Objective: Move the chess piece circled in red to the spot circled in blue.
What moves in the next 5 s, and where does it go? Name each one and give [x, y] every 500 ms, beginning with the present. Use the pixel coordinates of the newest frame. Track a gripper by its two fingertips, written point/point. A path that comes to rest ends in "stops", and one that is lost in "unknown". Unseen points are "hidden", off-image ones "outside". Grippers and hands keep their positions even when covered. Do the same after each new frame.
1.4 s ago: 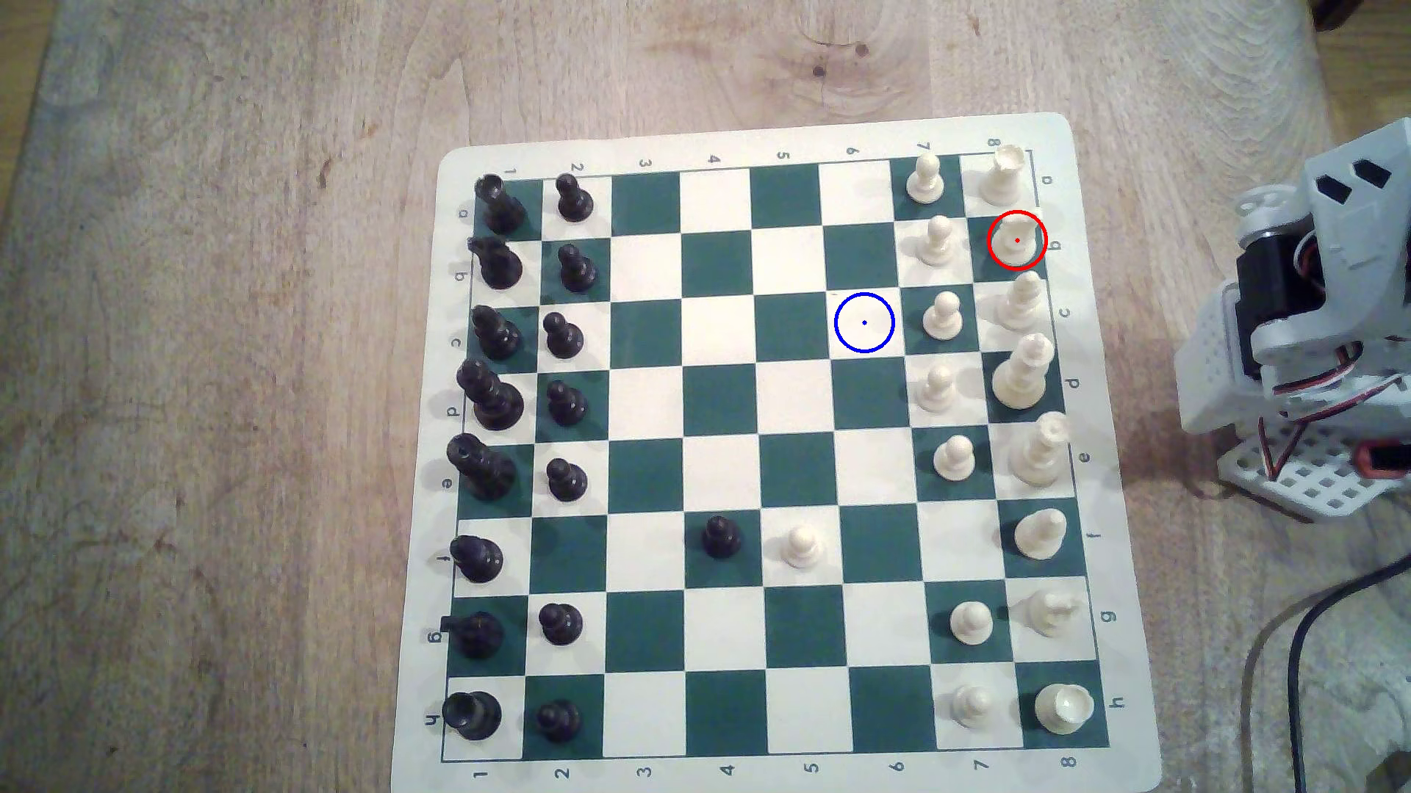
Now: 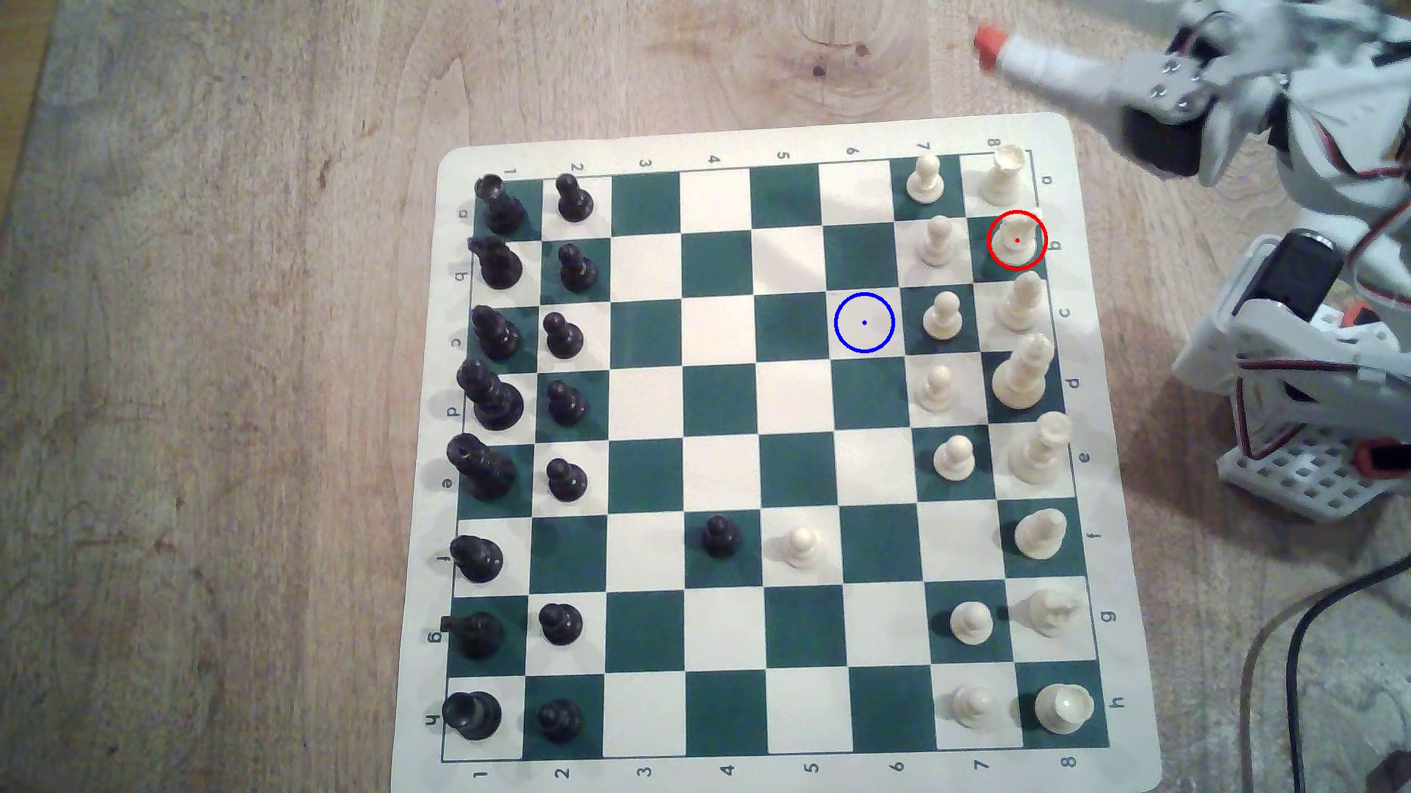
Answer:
white knight chess piece: [1014, 236] [1014, 236] [1014, 236] [1014, 236] [1014, 236] [1014, 236] [1014, 236] [1015, 230] [1017, 203] [1019, 176] [952, 183]
gripper: [992, 20]/[974, 55] [1095, 164]/[1093, 205] [1046, 193]/[1050, 237] [1022, 194]/[1026, 235] [1010, 194]/[1012, 235] [1009, 210]/[1012, 240] [1001, 213]/[1003, 234] [1010, 219]/[1010, 231] [1009, 225]/[1009, 231] [1029, 170]/[1029, 176] [944, 177]/[944, 183]

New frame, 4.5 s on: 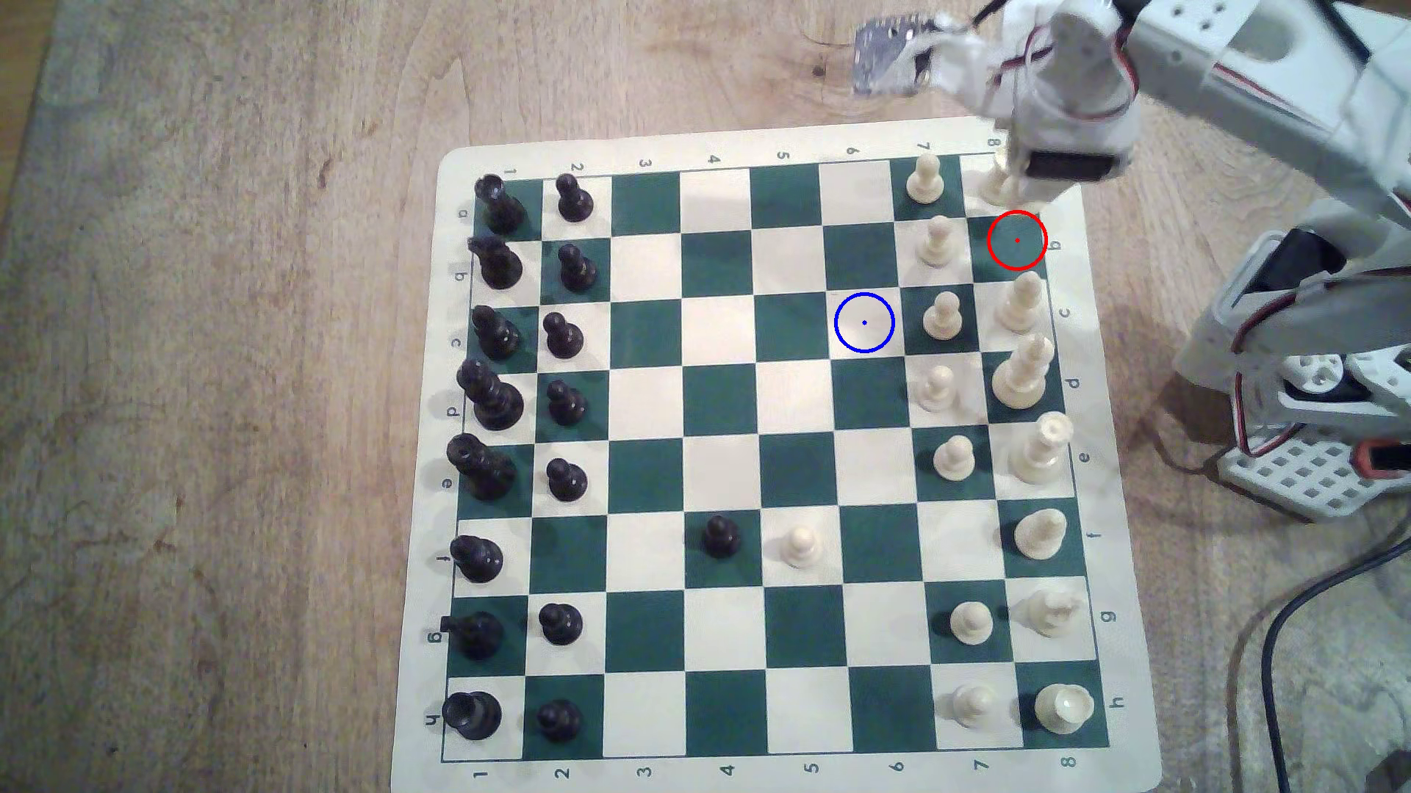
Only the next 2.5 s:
white knight chess piece: [1019, 176] [952, 183] [884, 260] [878, 278] [871, 297] [864, 315]
gripper: [1029, 170]/[1029, 176] [944, 177]/[944, 183] [877, 262]/[878, 269] [865, 305]/[866, 312] [863, 322]/[864, 328] [862, 317]/[862, 323]

